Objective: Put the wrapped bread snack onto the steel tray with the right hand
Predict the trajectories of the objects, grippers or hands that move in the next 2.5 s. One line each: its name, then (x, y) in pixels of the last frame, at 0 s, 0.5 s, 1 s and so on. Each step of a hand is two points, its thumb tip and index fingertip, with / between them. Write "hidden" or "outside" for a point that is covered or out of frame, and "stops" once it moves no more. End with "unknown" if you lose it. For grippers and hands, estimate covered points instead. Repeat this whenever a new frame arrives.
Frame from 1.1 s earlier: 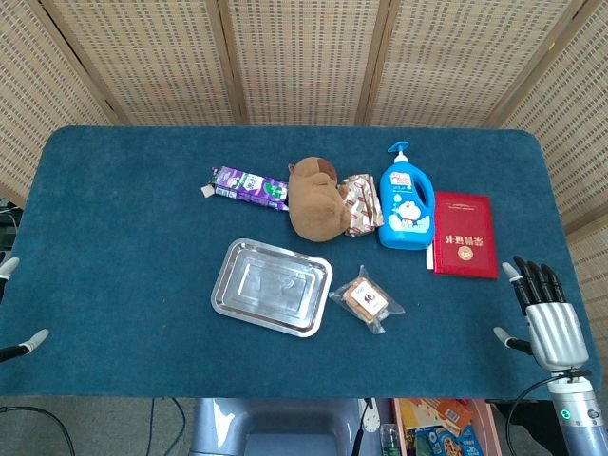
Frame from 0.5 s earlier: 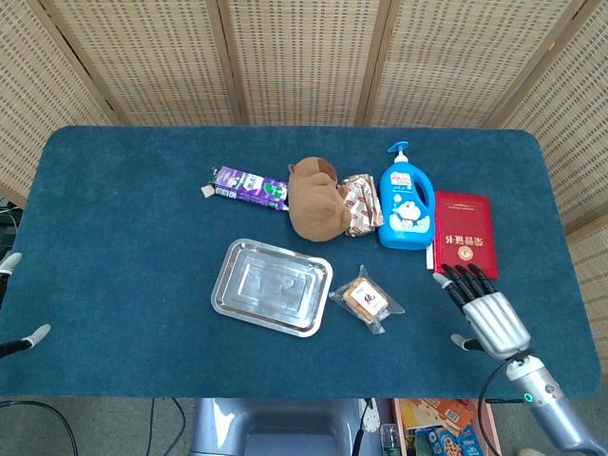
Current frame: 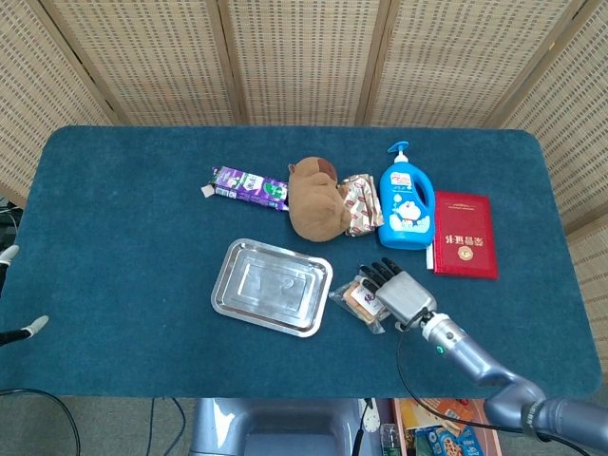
wrapped bread snack: (367, 299) (347, 305) (300, 297) (267, 291) stops
left robot hand: (47, 317)/(17, 247) (45, 314)/(14, 244) (40, 309)/(8, 239) (38, 308)/(5, 238) (47, 312)/(16, 241) (55, 316)/(27, 245)
right robot hand: (374, 313)/(357, 277) (351, 307)/(333, 284) (302, 300)/(284, 279) (298, 299)/(282, 275) (379, 307)/(371, 265) (460, 314)/(459, 256)

